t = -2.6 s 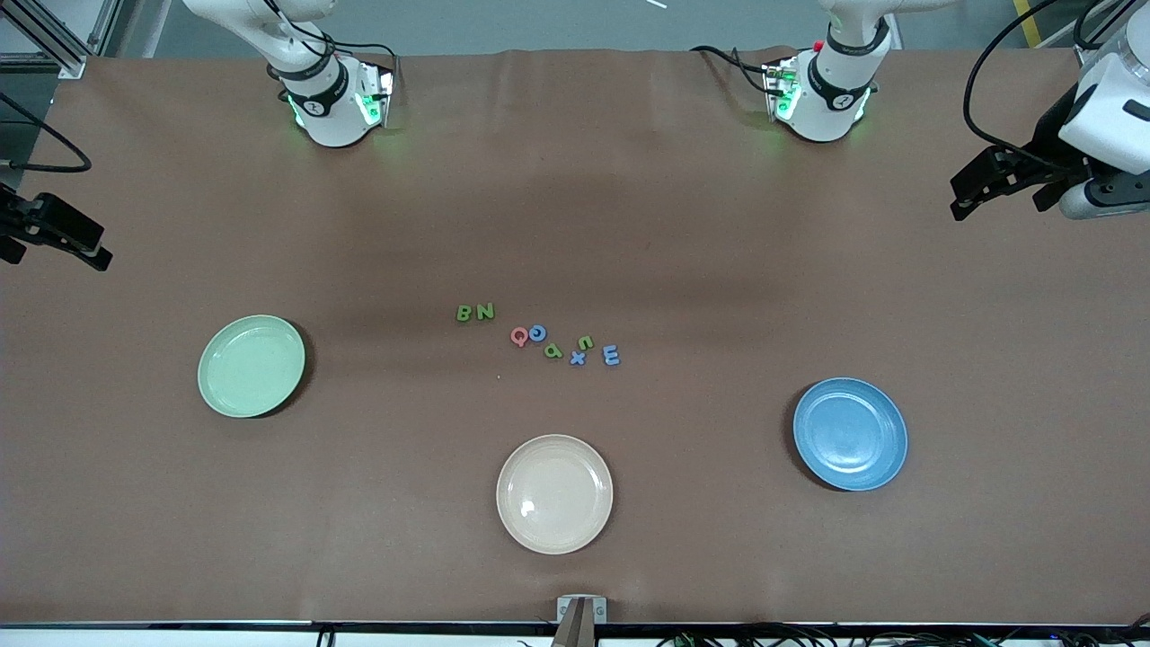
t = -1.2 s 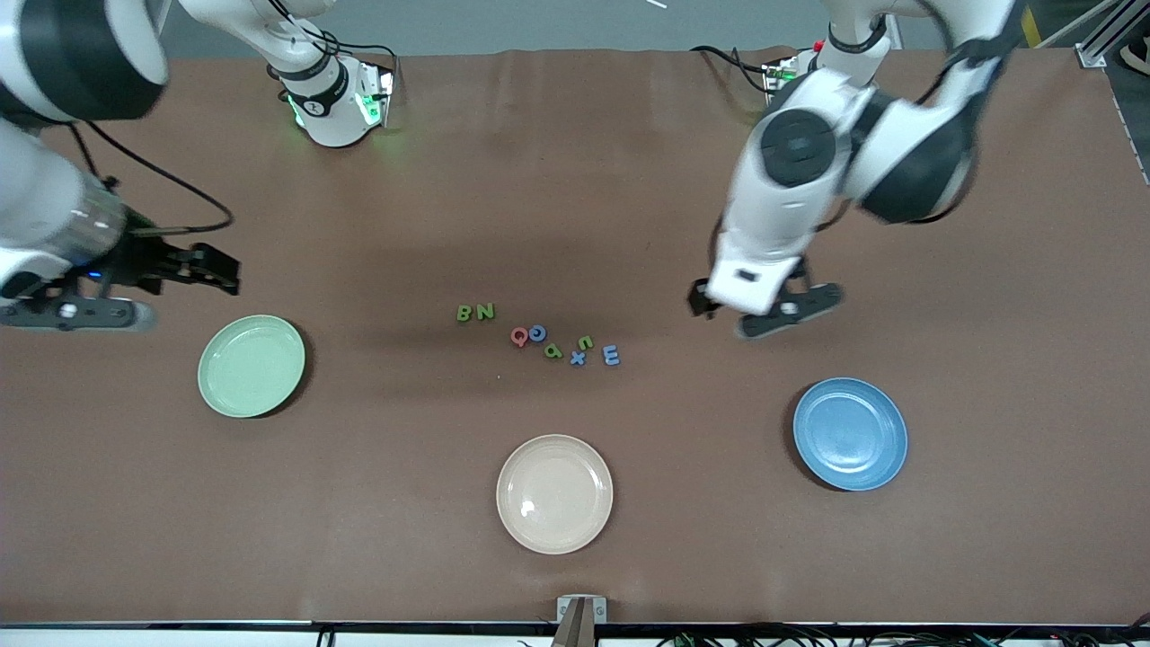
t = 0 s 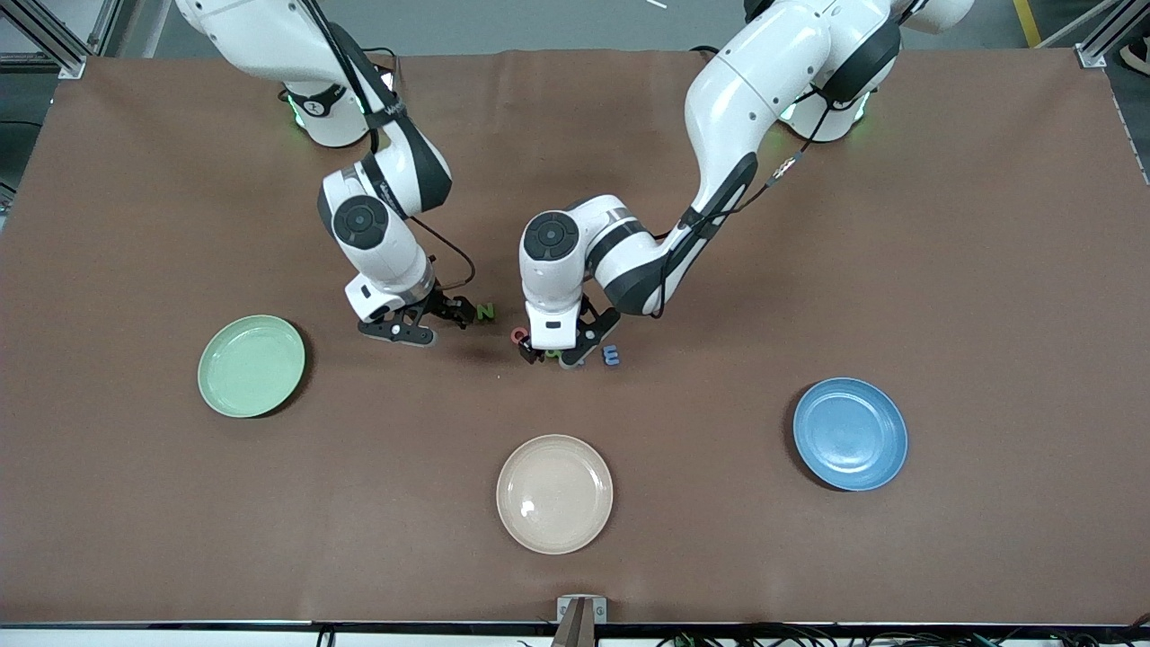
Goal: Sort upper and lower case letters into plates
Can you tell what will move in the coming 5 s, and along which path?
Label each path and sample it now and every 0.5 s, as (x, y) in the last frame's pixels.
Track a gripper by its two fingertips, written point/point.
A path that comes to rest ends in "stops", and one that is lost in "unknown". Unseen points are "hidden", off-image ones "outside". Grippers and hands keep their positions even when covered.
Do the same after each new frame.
green lowercase b: (552, 350) (552, 350) hidden hidden hidden hidden hidden hidden hidden (841, 424) (841, 424)
robot's left gripper: (538, 358)/(567, 330) (538, 354)/(560, 332) (543, 361)/(562, 341) (543, 362)/(560, 344) (545, 359)/(557, 347) (546, 365)/(555, 355) (646, 435)/(655, 423) (804, 445)/(816, 436) (846, 427)/(866, 416) (733, 413)/(771, 383) (612, 369)/(643, 333)
robot's right gripper: (418, 317)/(463, 324) (423, 323)/(465, 330) (427, 322)/(468, 329) (432, 319)/(474, 324) (433, 317)/(475, 323) (431, 309)/(474, 317) (441, 299)/(481, 307) (439, 306)/(474, 313) (441, 311)/(469, 318) (454, 314)/(466, 317) (435, 313)/(448, 316)

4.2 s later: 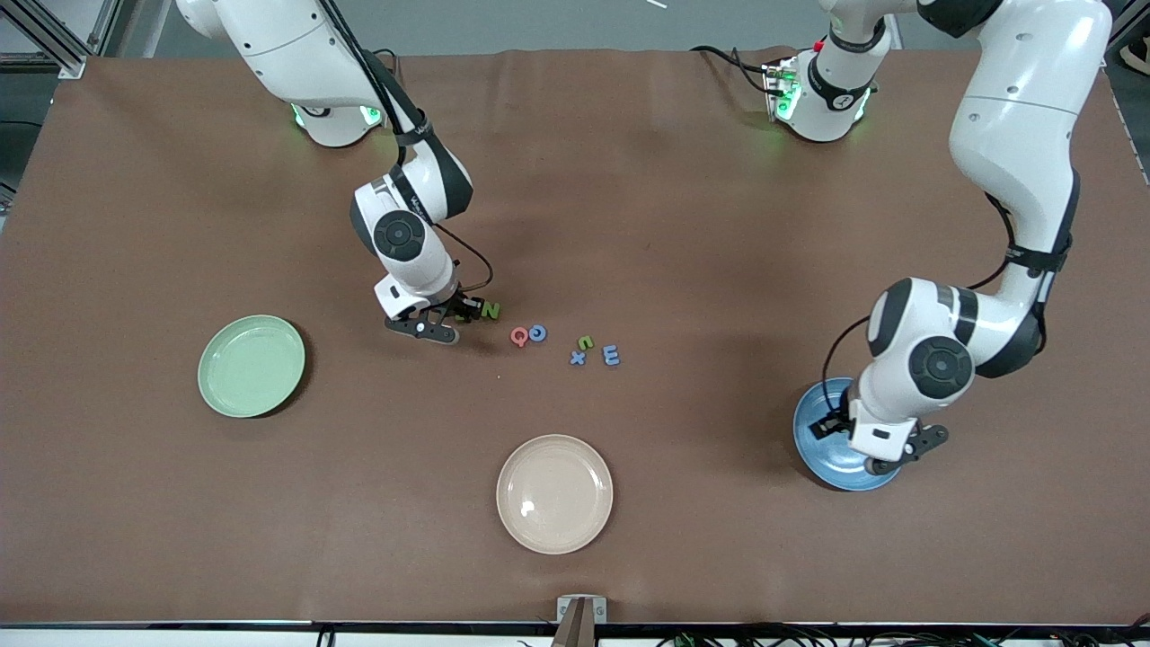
robot's left gripper: (821, 430)/(853, 412) (677, 394)/(712, 361) (596, 358)/(627, 326) (571, 340)/(595, 324) (572, 340)/(596, 326) (572, 344)/(595, 330) (576, 348)/(594, 337) (576, 355)/(587, 348) (670, 384)/(682, 376) (817, 416)/(831, 410) (864, 423)/(877, 418)
robot's right gripper: (445, 313)/(469, 318) (454, 315)/(466, 317) (378, 309)/(392, 311) (233, 329)/(247, 328) (245, 354)/(258, 353) (246, 356)/(272, 353) (329, 317)/(379, 319) (428, 306)/(475, 310) (459, 310)/(504, 314) (470, 310)/(501, 313) (481, 313)/(498, 315)

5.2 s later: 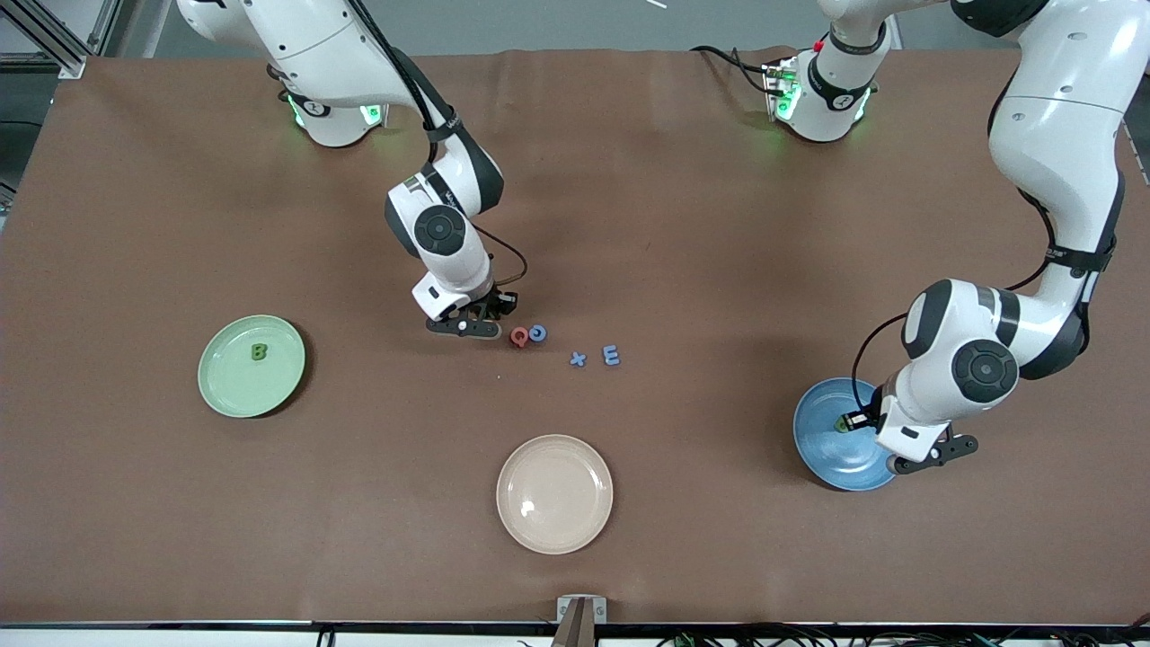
blue lowercase m: (611, 356) (611, 356) (611, 356) (611, 356) hidden hidden hidden hidden hidden hidden (827, 437)
robot's left gripper: (856, 423)/(873, 418) (815, 429)/(859, 411) (687, 396)/(730, 373) (606, 371)/(640, 349) (599, 366)/(628, 347) (599, 360)/(623, 344) (602, 357)/(615, 348) (633, 374)/(644, 366) (747, 396)/(760, 389) (821, 417)/(834, 412) (826, 426)/(855, 418)
robot's right gripper: (482, 314)/(497, 315) (466, 310)/(482, 311) (326, 324)/(344, 323) (252, 352)/(269, 350) (265, 365)/(281, 362) (258, 362)/(295, 359) (365, 314)/(410, 330) (454, 309)/(487, 340) (494, 324)/(524, 356) (501, 327)/(530, 357) (510, 320)/(535, 346)

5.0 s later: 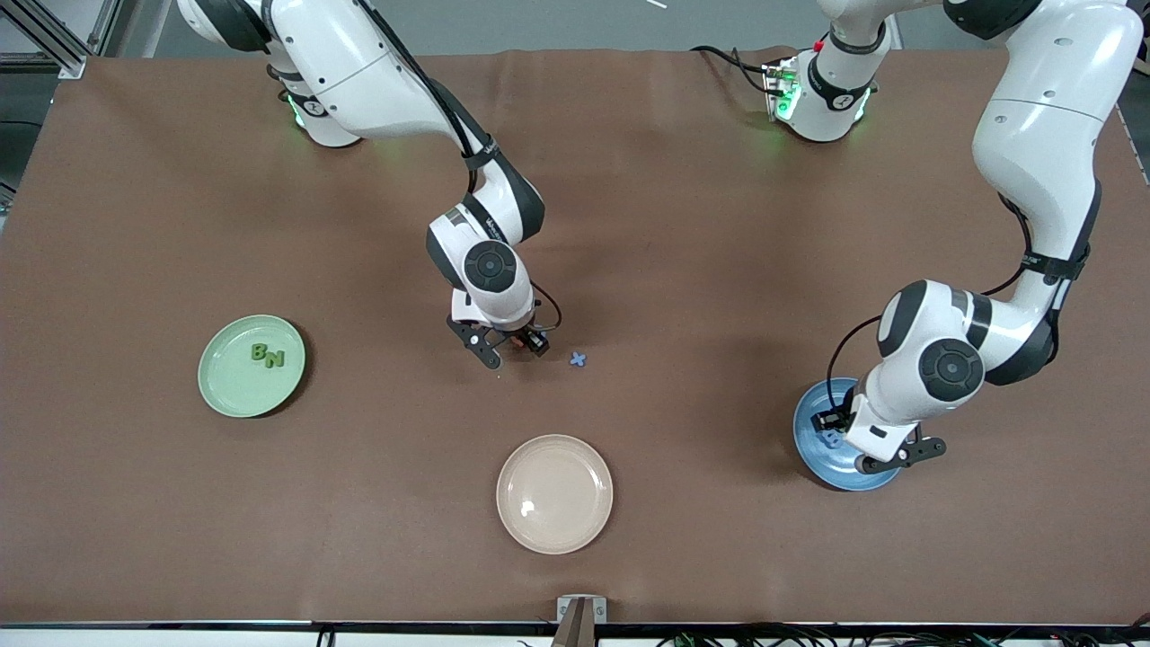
blue lowercase x: (577, 358) (577, 358) (577, 358) (577, 358) hidden hidden hidden hidden hidden hidden (839, 419)
robot's left gripper: (821, 426)/(854, 417) (726, 413)/(770, 392) (619, 383)/(657, 355) (578, 383)/(602, 345) (573, 377)/(590, 340) (576, 370)/(584, 352) (592, 377)/(598, 366) (669, 403)/(675, 392) (774, 423)/(783, 413) (852, 428)/(863, 420) (843, 438)/(870, 421)
robot's right gripper: (510, 321)/(535, 346) (514, 326)/(533, 344) (516, 328)/(527, 340) (499, 331)/(512, 344) (385, 342)/(402, 352) (249, 368)/(268, 370) (234, 381)/(250, 380) (229, 381)/(261, 380) (288, 340)/(340, 346) (448, 314)/(498, 322) (490, 322)/(536, 329)

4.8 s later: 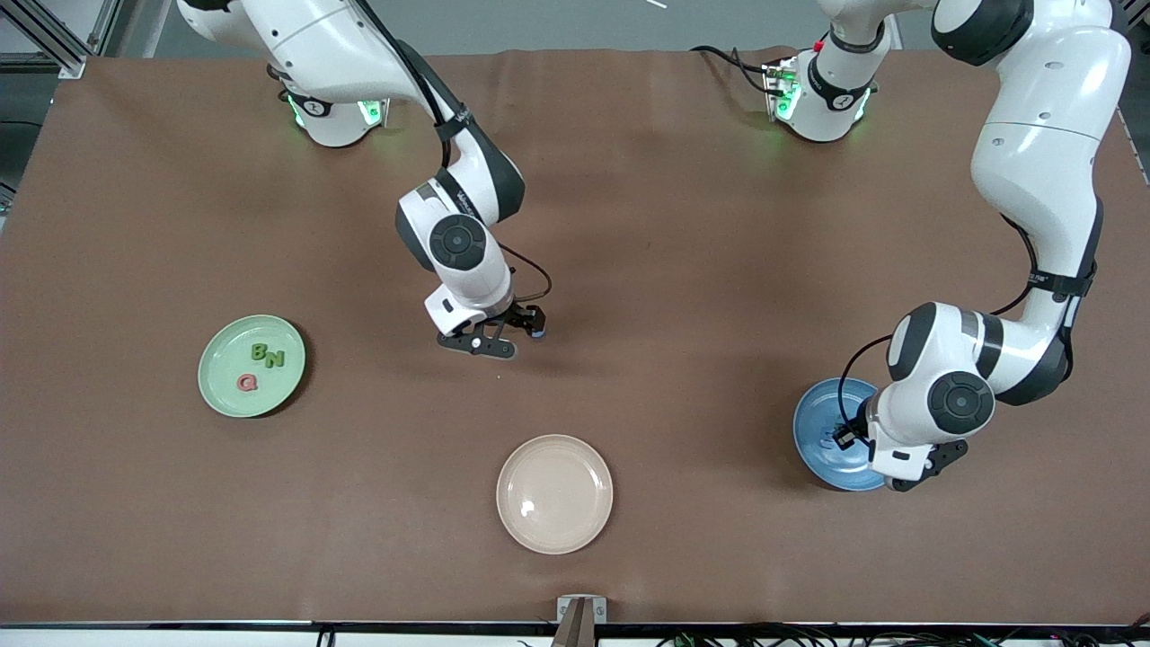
blue letter G: (535, 329) (535, 329) (535, 329) hidden hidden hidden hidden (232, 363) stops
robot's left gripper: (845, 432)/(863, 420) (844, 440)/(890, 411) (886, 374)/(946, 347) (940, 290)/(1018, 273) (952, 259)/(1029, 248) (968, 244)/(1046, 234) (975, 237)/(1055, 228) (979, 233)/(1059, 223) stops
robot's right gripper: (483, 321)/(530, 329) (512, 315)/(556, 321) (521, 321)/(556, 326) (529, 326)/(549, 329) (527, 327)/(543, 329) (417, 316)/(437, 318) (256, 344)/(276, 342) (222, 359)/(240, 355) (221, 363)/(240, 358) (188, 322)/(242, 318) (47, 236)/(124, 236)

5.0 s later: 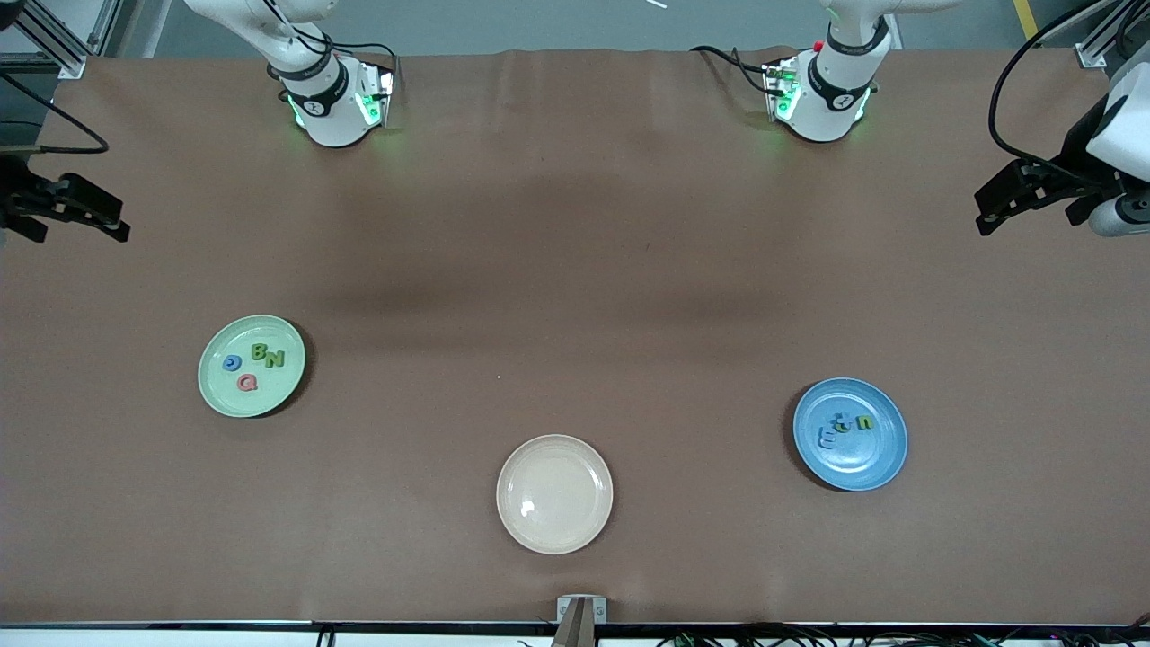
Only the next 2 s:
robot's right gripper: (50, 237)/(127, 236) (4, 243)/(88, 243) stops

